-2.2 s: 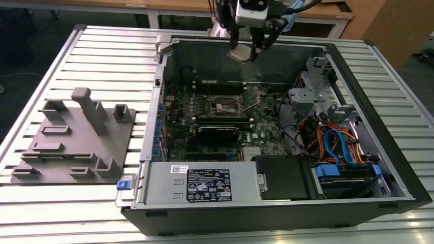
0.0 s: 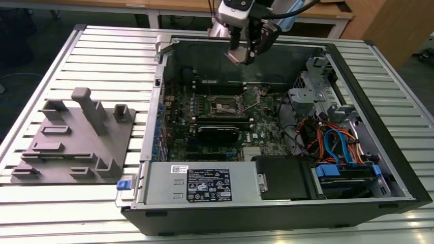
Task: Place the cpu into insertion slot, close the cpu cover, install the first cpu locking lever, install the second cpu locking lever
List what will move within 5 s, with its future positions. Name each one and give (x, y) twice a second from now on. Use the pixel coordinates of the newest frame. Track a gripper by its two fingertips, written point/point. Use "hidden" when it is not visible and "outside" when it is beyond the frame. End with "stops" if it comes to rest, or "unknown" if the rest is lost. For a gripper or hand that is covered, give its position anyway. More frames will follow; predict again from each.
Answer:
gripper: (246, 69)/(233, 57) (246, 70)/(234, 58) (245, 71)/(234, 59) (245, 72)/(234, 59) (245, 72)/(234, 59) (245, 72)/(234, 60) (244, 73)/(234, 60) (244, 75)/(234, 62) stops

